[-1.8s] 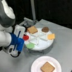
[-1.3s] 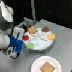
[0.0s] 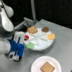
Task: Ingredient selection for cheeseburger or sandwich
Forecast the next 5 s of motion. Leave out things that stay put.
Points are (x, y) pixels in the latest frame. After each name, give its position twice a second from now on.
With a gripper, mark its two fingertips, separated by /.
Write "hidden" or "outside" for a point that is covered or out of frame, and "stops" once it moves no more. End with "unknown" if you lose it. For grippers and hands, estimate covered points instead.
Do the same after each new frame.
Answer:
green lettuce leaf: (30, 46) (30, 46) (30, 46) (30, 46) (30, 46) (30, 46) (30, 46) (30, 45) (30, 45) (28, 40) (28, 36)
gripper: (24, 49)/(27, 40) (25, 49)/(27, 40) (26, 49)/(29, 40) (28, 49)/(30, 40) (30, 49)/(31, 40) (30, 49)/(31, 40) (30, 48)/(31, 41) (31, 45)/(31, 44) (31, 45)/(31, 44) (28, 40)/(28, 40) (27, 37)/(28, 36)

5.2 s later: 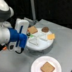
green lettuce leaf: (29, 36) (39, 40) (42, 52) (43, 56) (44, 60) (45, 62) (46, 64) (48, 67) (50, 68) (49, 68) (46, 69)
gripper: (29, 36)/(29, 35) (40, 41)/(40, 40) (42, 52)/(42, 52) (44, 57)/(44, 56) (44, 60)/(44, 60) (45, 62)/(45, 62) (47, 64)/(47, 63) (49, 67)/(49, 67) (51, 68)/(51, 68) (49, 69)/(50, 68) (46, 69)/(47, 69)

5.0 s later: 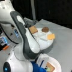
green lettuce leaf: (46, 69) (47, 68) (48, 68) (48, 68) (47, 68) (47, 68) (48, 67) (48, 67) stops
gripper: (46, 69)/(47, 69) (48, 68)/(48, 68) (48, 68)/(49, 67) (48, 68)/(48, 68) (48, 68)/(48, 68) (47, 69)/(48, 68) (46, 71)/(49, 65) outside/(50, 63) (36, 68)/(41, 58) (34, 55)/(40, 44) (36, 36)/(43, 27)

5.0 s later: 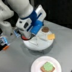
gripper: (35, 35)/(42, 26) (33, 32)/(40, 23) (39, 24)/(45, 18) (38, 27)/(44, 21) (37, 30)/(43, 25) (37, 37)/(43, 31) (37, 38)/(43, 32) (37, 39)/(42, 33) (37, 38)/(42, 33) (36, 39)/(41, 33) (36, 39)/(41, 34)

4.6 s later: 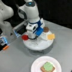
red tomato slice: (25, 37) (25, 37) (25, 38) (25, 38) (25, 39) (26, 40) (26, 41) (26, 42) (27, 43) (28, 44) (28, 44)
bread slice: hidden hidden hidden hidden (30, 31) (29, 32) (28, 33) (27, 33) (27, 34) (26, 34) (26, 35)
brown burger patty: (45, 30) (45, 30) (45, 30) (44, 29) (44, 29) (42, 29) (41, 29) (40, 28) (39, 28) hidden hidden
yellow cheese slice: (51, 37) (51, 37) (51, 36) (51, 36) (51, 35) (50, 34) (50, 33) (49, 32) (49, 32) (48, 31) (47, 31)
gripper: (36, 39)/(41, 33) (36, 39)/(41, 34) (37, 40)/(42, 34) (37, 40)/(41, 34) (37, 41)/(40, 35) (38, 42)/(39, 35) (39, 41)/(39, 35) (39, 41)/(39, 35) (40, 41)/(38, 35) (40, 40)/(37, 35) (40, 40)/(37, 35)

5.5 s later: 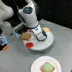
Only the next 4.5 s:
gripper: (40, 40)/(37, 34) (39, 37)/(36, 32) (39, 36)/(37, 30) (35, 31)/(35, 25) (33, 29)/(34, 22) (28, 31)/(32, 22) (27, 31)/(31, 22) (26, 31)/(30, 22) (26, 32)/(30, 23) (26, 34)/(31, 25)

